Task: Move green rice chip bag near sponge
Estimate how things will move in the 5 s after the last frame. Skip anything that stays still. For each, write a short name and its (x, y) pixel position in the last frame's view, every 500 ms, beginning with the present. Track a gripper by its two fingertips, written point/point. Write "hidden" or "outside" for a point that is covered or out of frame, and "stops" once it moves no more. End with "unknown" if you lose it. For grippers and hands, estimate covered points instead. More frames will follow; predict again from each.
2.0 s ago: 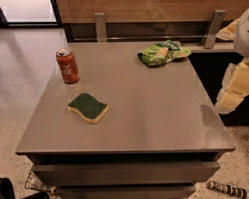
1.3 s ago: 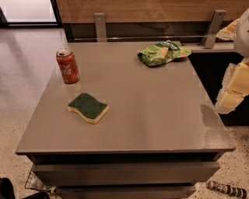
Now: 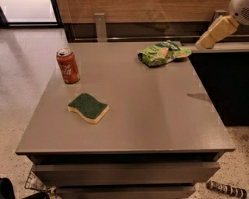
robot gripper: (198, 47)/(197, 44) (192, 46)/(191, 42) (190, 46)/(189, 42) (175, 46)/(174, 42) (156, 46)/(156, 42) (151, 52)/(152, 46) (145, 58)/(147, 51) (150, 64)/(152, 53) (153, 64)/(154, 55) (152, 63)/(154, 56) (152, 61)/(154, 56)

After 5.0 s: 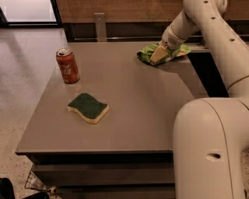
green rice chip bag: (162, 53) (162, 53) (168, 51) (180, 46) (198, 37) (200, 36) (191, 42) (178, 50) (168, 54) (166, 58) (155, 66)
robot gripper: (152, 61)/(154, 56) (152, 61)/(154, 56) (158, 58)/(159, 53) (169, 51)/(169, 46) (186, 40)/(185, 36) (188, 39)/(187, 34) (182, 44)/(181, 37) (173, 53)/(172, 42) (166, 59)/(166, 45) (164, 62)/(164, 48) (154, 70)/(153, 55)

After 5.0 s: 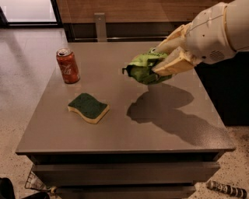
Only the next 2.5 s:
green rice chip bag: (155, 66) (136, 86) (132, 100) (132, 108) (130, 108) (129, 108)
robot gripper: (154, 70)/(153, 55) (136, 91)/(134, 75) (132, 105)/(130, 89) (131, 111)/(129, 97) (130, 110)/(127, 93) (128, 109)/(125, 89)

